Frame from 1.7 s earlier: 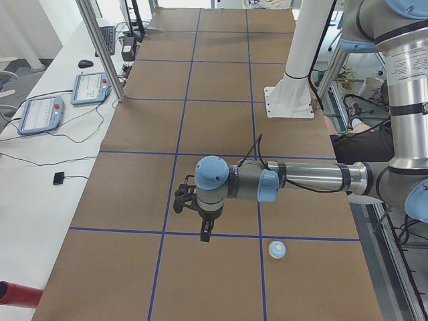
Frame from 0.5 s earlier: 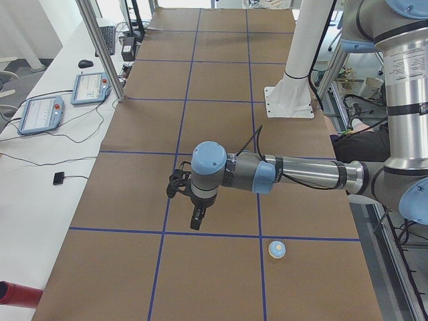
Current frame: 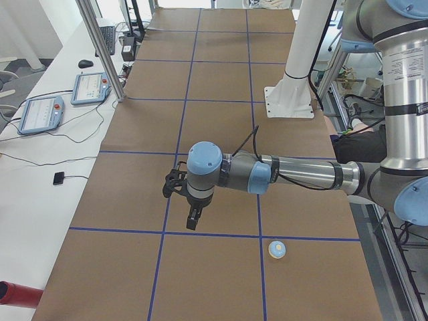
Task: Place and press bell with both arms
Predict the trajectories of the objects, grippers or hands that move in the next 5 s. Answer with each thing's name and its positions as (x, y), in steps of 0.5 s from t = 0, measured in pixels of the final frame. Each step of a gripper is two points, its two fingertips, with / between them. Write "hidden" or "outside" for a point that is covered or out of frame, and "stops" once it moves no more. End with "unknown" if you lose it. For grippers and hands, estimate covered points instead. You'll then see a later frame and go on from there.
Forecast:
robot's left gripper: (193, 226)/(201, 203) (194, 225)/(203, 202) (204, 228)/(212, 207) (234, 241)/(239, 220) (256, 258)/(259, 237) (268, 257)/(269, 236) (279, 262)/(280, 240) (279, 259)/(281, 238) (280, 259)/(282, 238) stops
robot's right gripper: (215, 3)/outside (214, 5)/(210, 1) (213, 18)/(209, 14) (211, 24)/(207, 20) stops

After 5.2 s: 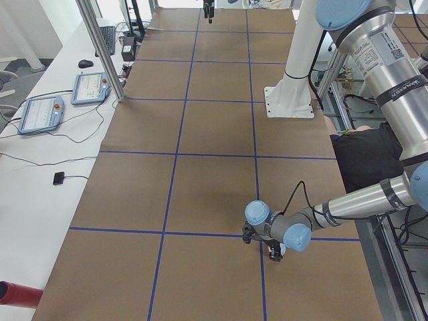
small blue bell: (277, 249) (267, 229) (257, 209) (228, 169) (212, 141) (199, 117) (193, 102) (197, 101) stops
robot's left gripper: (280, 257)/(282, 242) (276, 243)/(278, 229) (261, 219)/(264, 205) (229, 179)/(232, 167) (204, 140)/(206, 131) (194, 114)/(195, 107) (195, 106)/(196, 99) (200, 106)/(200, 99) (202, 104)/(203, 97) (203, 103)/(204, 94) (198, 100)/(199, 90)

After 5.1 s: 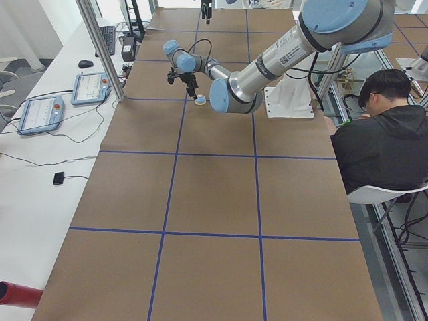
robot's left gripper: (196, 99)/(197, 89) (178, 99)/(181, 87) (168, 133)/(175, 119) (165, 177)/(178, 161) (177, 221)/(192, 201) (197, 246)/(211, 223) (200, 248)/(213, 225) stops
robot's right gripper: (208, 26)/(204, 22) (204, 29)/(201, 25) (202, 42)/(200, 37) (202, 61)/(201, 55) (196, 87)/(196, 80) (196, 97)/(196, 96) (198, 96)/(198, 96) (199, 97)/(199, 97) (200, 97)/(200, 97) (199, 96)/(199, 96) (195, 90)/(195, 90)

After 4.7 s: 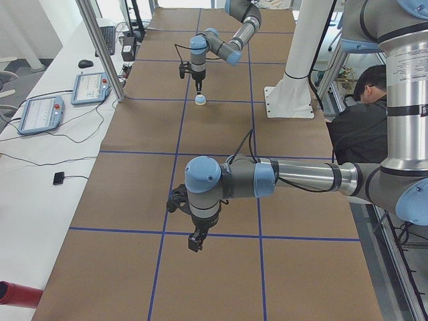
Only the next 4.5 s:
robot's left gripper: (199, 247)/(213, 224) (201, 248)/(213, 224) (203, 238)/(208, 212) (202, 237)/(205, 211) (203, 240)/(206, 215) (204, 242)/(208, 218) (209, 236)/(211, 212) (220, 240)/(221, 215) stops
robot's right gripper: (198, 95)/(198, 95) (194, 86)/(194, 84) (190, 62)/(190, 56) (188, 31)/(186, 25) (198, 9)/(196, 3) (214, 2)/outside stops

